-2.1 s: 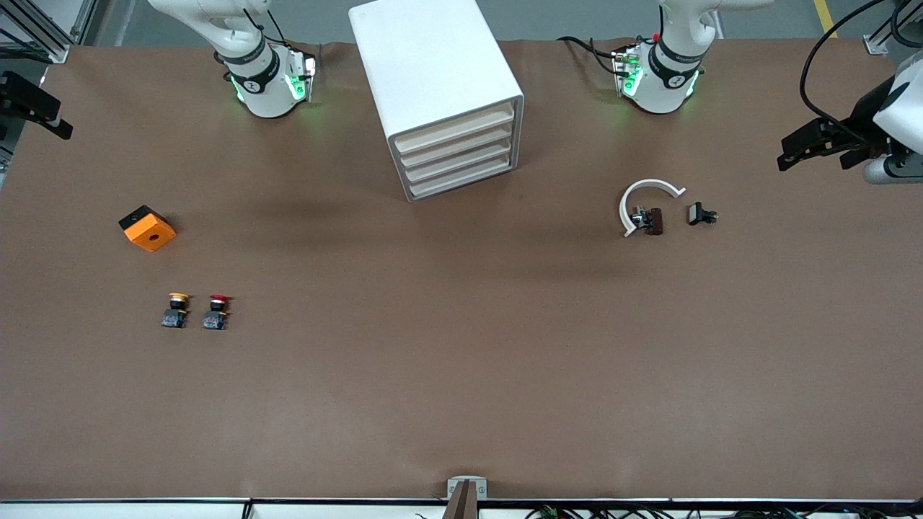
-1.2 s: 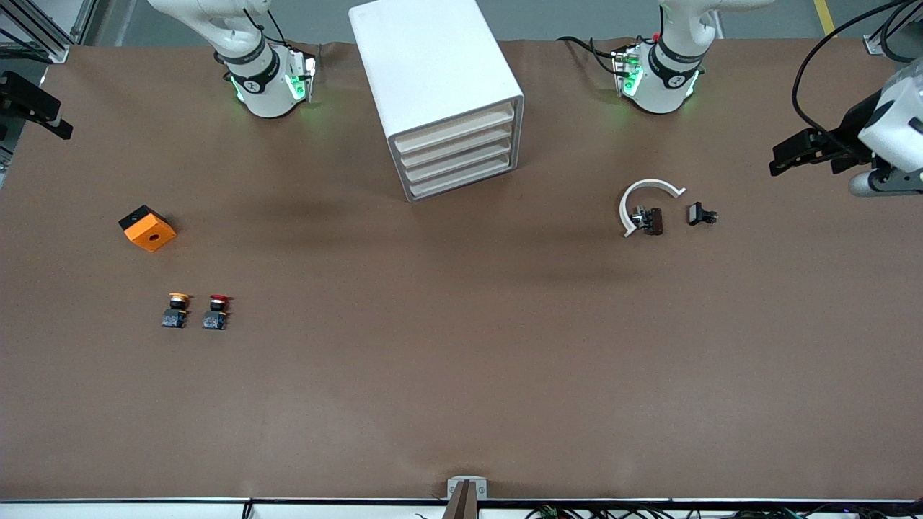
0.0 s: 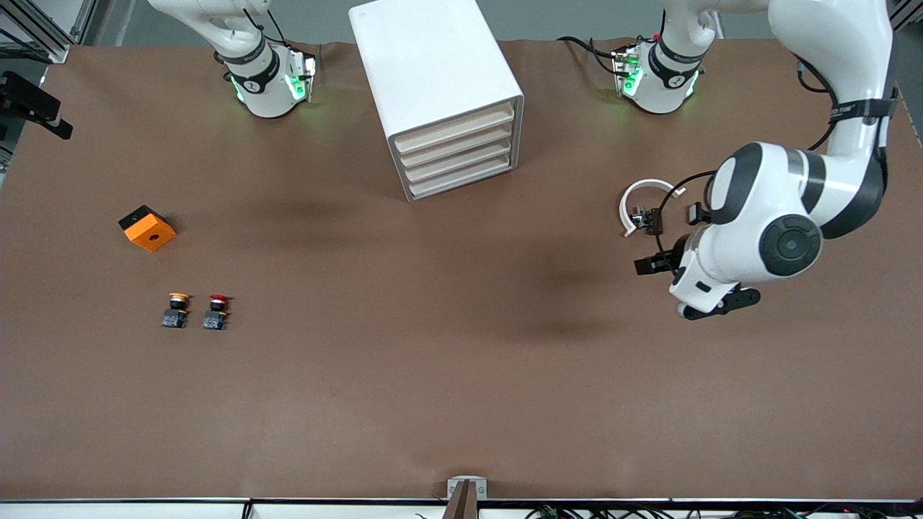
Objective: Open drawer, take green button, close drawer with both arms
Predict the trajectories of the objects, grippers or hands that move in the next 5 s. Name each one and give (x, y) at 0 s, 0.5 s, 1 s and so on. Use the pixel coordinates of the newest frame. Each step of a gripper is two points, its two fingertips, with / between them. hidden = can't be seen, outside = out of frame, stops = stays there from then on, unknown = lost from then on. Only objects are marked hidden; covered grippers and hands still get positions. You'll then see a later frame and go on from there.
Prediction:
robot's left gripper: (642, 266)/(685, 254) (589, 288)/(615, 254) (538, 267)/(546, 229) (513, 221)/(516, 190) (506, 194)/(509, 167) (505, 179)/(506, 165) (500, 170)/(502, 156) (497, 157)/(498, 144) (496, 144)/(497, 136) stops
robot's right gripper: (8, 136)/(70, 135) (8, 136)/(69, 135) (7, 136)/(69, 135) (8, 136)/(69, 135) (7, 136)/(69, 135) (8, 136)/(69, 135) (8, 136)/(69, 135) (7, 135)/(69, 135) (10, 139)/(70, 139) (23, 156)/(81, 156) (48, 184)/(101, 185)

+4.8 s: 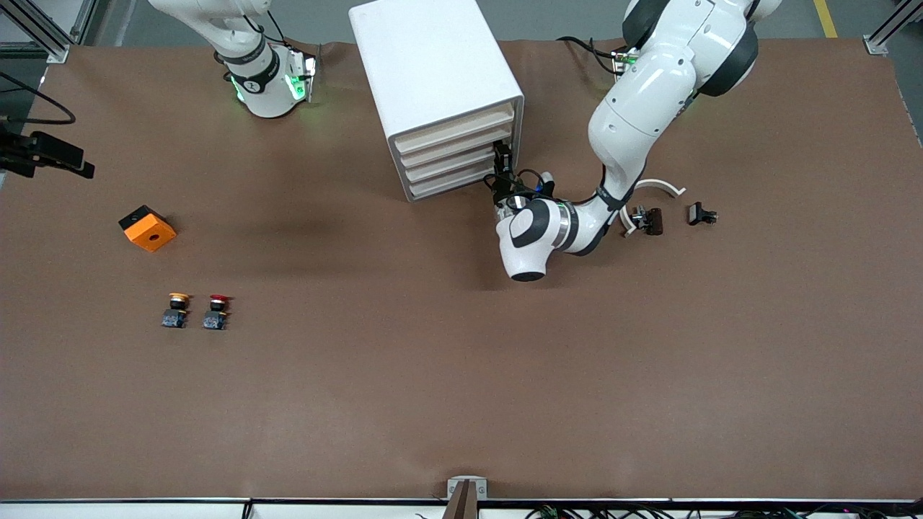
white drawer: (448, 130) (460, 157) (465, 172) (470, 185) stops
green button: hidden (483, 160) (489, 175) (493, 187) stops
robot's left gripper: (496, 143)/(496, 140) (508, 168)/(508, 165) (513, 192)/(513, 188) (516, 197)/(516, 192) (518, 212)/(521, 193) (530, 240)/(535, 209) (540, 248)/(561, 215) (549, 274)/(579, 246) (552, 304)/(585, 284) (551, 307)/(588, 294) (555, 310)/(591, 296)
robot's right gripper: (37, 173)/(92, 174) (48, 202)/(98, 205) (61, 202)/(110, 213) (144, 190)/(188, 216) (267, 178)/(301, 214) (384, 175)/(412, 209) (437, 177)/(465, 208) (454, 184)/(479, 213) (469, 186)/(495, 213) (473, 186)/(498, 212) (476, 186)/(502, 212)

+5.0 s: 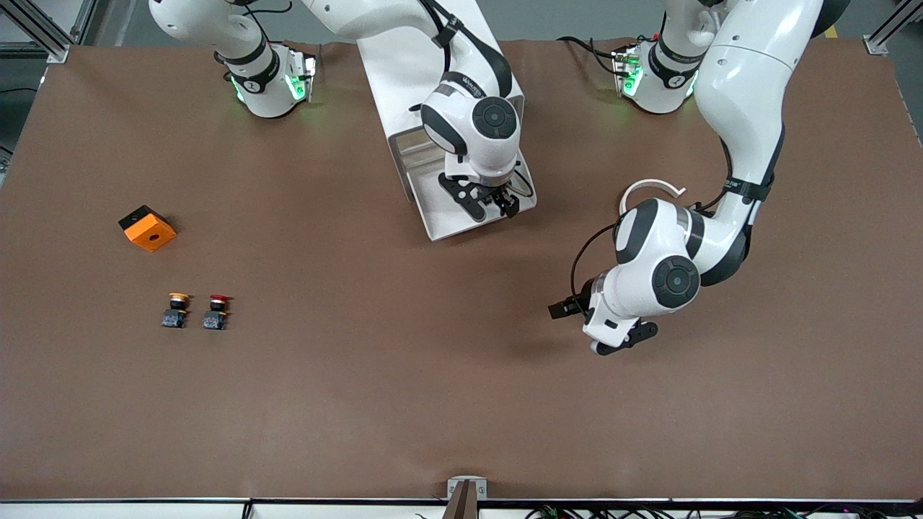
white drawer: (470, 185) (470, 185) (470, 185) (470, 185) (470, 185) (470, 185) (470, 185) (469, 182) (466, 174) (463, 166) (458, 157)
green button: (493, 187) (490, 189) (469, 203) (448, 216) (415, 233) (353, 257) (290, 282) (245, 301) (248, 304) (251, 306) (254, 309)
robot's left gripper: (556, 310)/(592, 296) (565, 314)/(601, 299) (567, 315)/(603, 300) (568, 315)/(603, 300) (560, 311)/(595, 297) (524, 287)/(561, 275) (494, 259)/(531, 249) (485, 238)/(522, 229) (473, 225)/(509, 217) (463, 216)/(499, 206) (455, 205)/(490, 194)
robot's right gripper: (476, 186)/(502, 212) (481, 190)/(500, 208) (488, 193)/(499, 205) (480, 216)/(492, 230) (395, 252)/(411, 263) (312, 288)/(330, 295) (252, 304)/(269, 307) (237, 315)/(254, 317) (237, 318)/(253, 322) stops

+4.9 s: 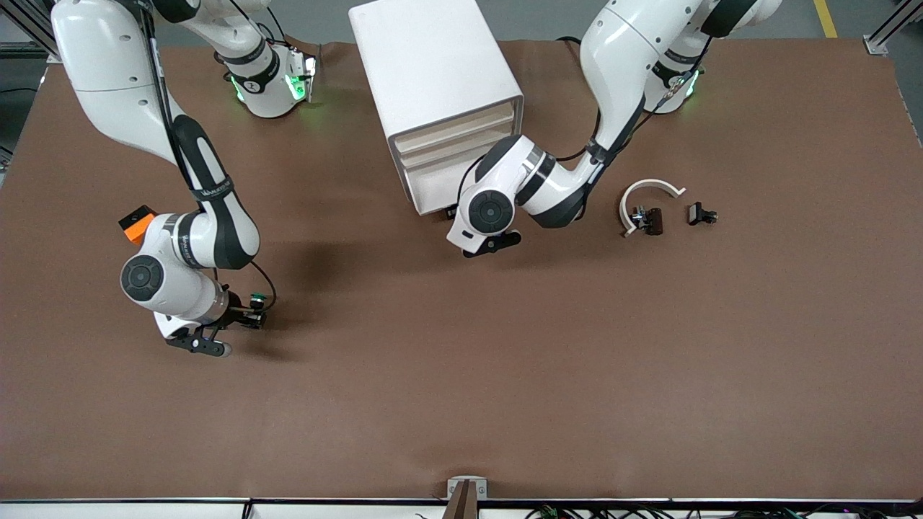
white drawer: (459, 159) (452, 141) (449, 131) stops
robot's left gripper: (456, 207)/(491, 196) (446, 191)/(481, 180) (441, 181)/(475, 168) (437, 177)/(470, 162) (441, 187)/(474, 172) (480, 255)/(514, 236) (572, 286)/(611, 268) (680, 247)/(728, 241) (721, 200)/(772, 197) (754, 171)/(807, 169) (792, 156)/(852, 153)
robot's right gripper: (244, 319)/(259, 323) (245, 319)/(261, 323) (246, 320)/(261, 323) (247, 320)/(263, 323) (236, 321)/(266, 326) (216, 314)/(254, 321) (148, 277)/(193, 283) (70, 234)/(121, 240) outside/(31, 190) outside/(36, 166) outside/(47, 155)

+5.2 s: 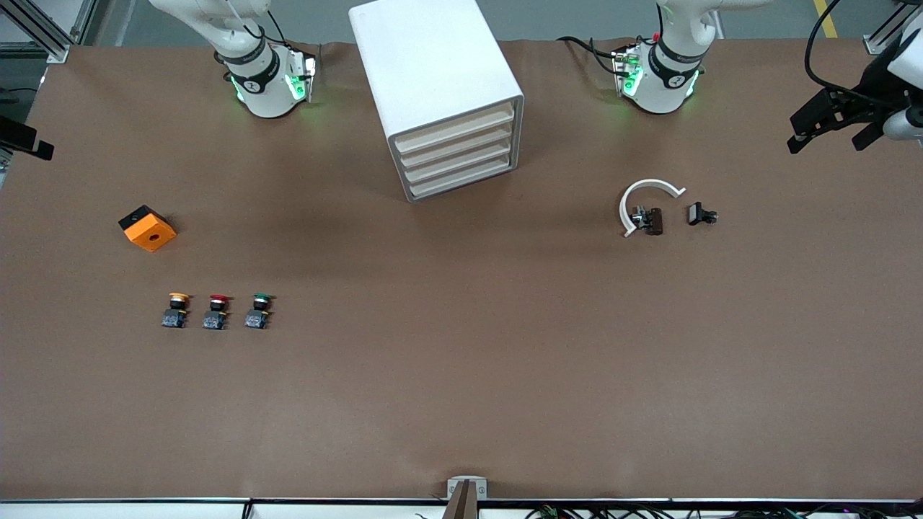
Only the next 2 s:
robot's right gripper: outside/(51, 154) (4, 151)/(64, 157) (17, 139)/(74, 145) (19, 144)/(76, 150) (10, 148)/(70, 151)

